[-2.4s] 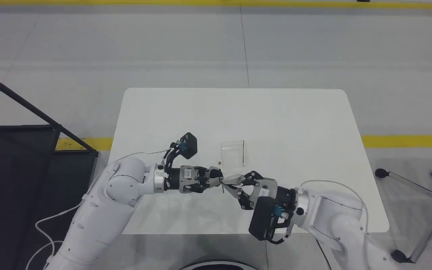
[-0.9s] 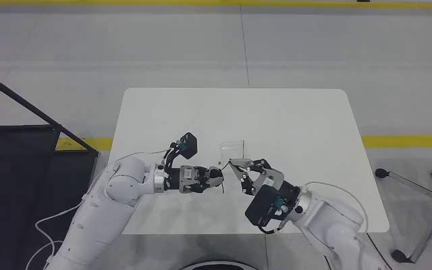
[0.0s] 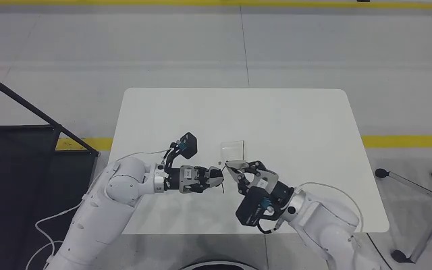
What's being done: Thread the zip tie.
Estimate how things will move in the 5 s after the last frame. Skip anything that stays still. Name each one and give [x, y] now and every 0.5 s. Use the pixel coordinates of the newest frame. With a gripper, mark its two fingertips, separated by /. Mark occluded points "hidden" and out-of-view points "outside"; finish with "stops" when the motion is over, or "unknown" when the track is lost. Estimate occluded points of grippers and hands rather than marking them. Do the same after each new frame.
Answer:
robot's right gripper: [225, 163]/[225, 162] [225, 166]/[225, 166] [227, 172]/[227, 172] [219, 189]/[219, 188] [220, 190]/[220, 189] [221, 188]/[221, 187] [221, 187]/[221, 186] [221, 184]/[221, 183] [223, 175]/[223, 175] [225, 165]/[225, 165] [227, 158]/[228, 158]

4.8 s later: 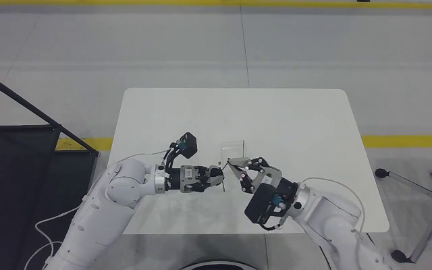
robot's right gripper: [227, 161]/[227, 160] [229, 155]/[230, 155] [230, 154]/[231, 153] [228, 159]/[228, 158] [223, 171]/[223, 171] [220, 186]/[220, 185] [218, 195]/[218, 194] [216, 198]/[216, 197] [217, 191]/[217, 190] [224, 173]/[224, 173] [232, 160]/[232, 160]

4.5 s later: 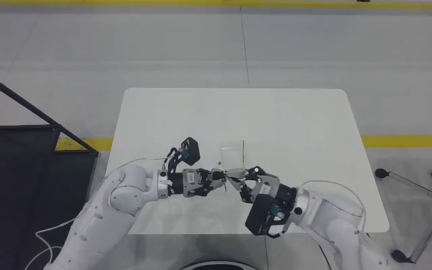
black zip tie: [224, 177] [224, 174] [225, 171] [223, 168] [221, 171] [221, 170] [219, 168] [219, 167] [222, 173] stops
robot's left gripper: [227, 179]/[227, 179] [227, 179]/[227, 179] [227, 177]/[227, 177] [225, 170]/[225, 171] [223, 167]/[223, 167] [223, 168]/[223, 168] [222, 164]/[222, 164] [221, 163]/[221, 163] [225, 171]/[225, 172] stops
robot's right gripper: [224, 173]/[224, 173] [232, 160]/[232, 160] [232, 160]/[232, 159] [220, 178]/[220, 178] [216, 192]/[216, 191] [221, 176]/[222, 175] [219, 189]/[227, 167] [222, 190]/[229, 170] [222, 181]/[230, 161] [218, 175]/[222, 166] [219, 172]/[219, 171]

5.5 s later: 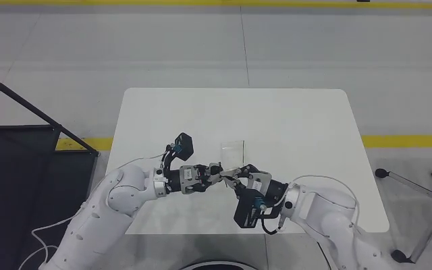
black zip tie: [222, 174] [222, 175] [219, 171] [216, 168] [216, 166] [216, 166] [216, 167] [217, 165] [219, 168] [221, 176] [217, 182]
robot's left gripper: [226, 173]/[226, 173] [226, 175]/[226, 175] [224, 170]/[225, 170] [221, 166]/[221, 166] [222, 166]/[222, 166] [222, 166]/[222, 167] [222, 167]/[222, 167] [222, 166]/[222, 167] [206, 152]/[214, 193] [207, 161]/[196, 192] [213, 165]/[205, 177]
robot's right gripper: [219, 173]/[219, 172] [219, 169]/[219, 169] [219, 174]/[224, 159] [230, 204]/[249, 153] [226, 202]/[245, 156] [219, 188]/[228, 162] [222, 174]/[222, 173] [224, 170]/[224, 170] [229, 172]/[229, 172] [226, 181]/[226, 181] [223, 187]/[223, 186]

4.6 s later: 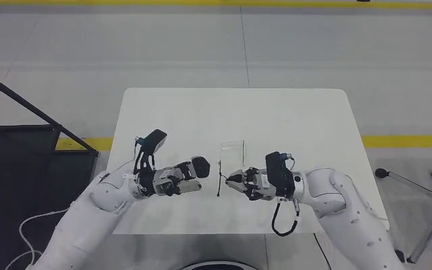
black zip tie: [221, 177] [217, 183] [216, 187] [215, 184] [212, 175] [216, 172] [220, 172] [222, 173] [229, 166] [236, 160] [241, 159]
robot's left gripper: [208, 162]/[197, 189] [214, 165]/[206, 177] [219, 166]/[213, 174] [217, 169]/[217, 169] [207, 161]/[207, 162] [199, 156]/[199, 156] [196, 154]/[195, 155] [193, 153]/[193, 153] [192, 145]/[186, 160] [173, 135]/[165, 154] [173, 135]/[165, 154]
robot's right gripper: [225, 182]/[225, 182] [223, 188]/[223, 187] [223, 190]/[223, 189] [223, 190]/[223, 190] [228, 187]/[228, 186] [235, 187]/[235, 186] [242, 187]/[242, 187] [247, 190]/[247, 189] [239, 181]/[239, 180] [253, 170]/[253, 169] [255, 170]/[255, 170]

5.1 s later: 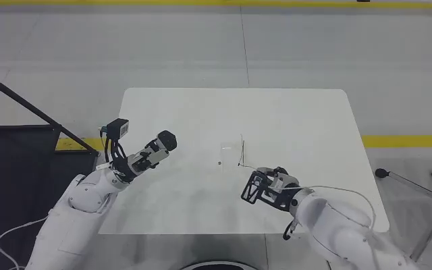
black zip tie: [242, 160] [237, 162] [234, 153] [230, 150] [229, 151] [237, 146] [235, 149] [234, 151] [237, 153] stops
robot's right gripper: [259, 171]/[259, 170] [255, 168]/[255, 168] [249, 158]/[249, 158] [244, 155]/[244, 155] [244, 156]/[244, 155] [244, 157]/[244, 154] [241, 159]/[241, 157] [238, 165]/[239, 155] [237, 166]/[237, 154] [237, 169]/[238, 154] [239, 175]/[267, 141]

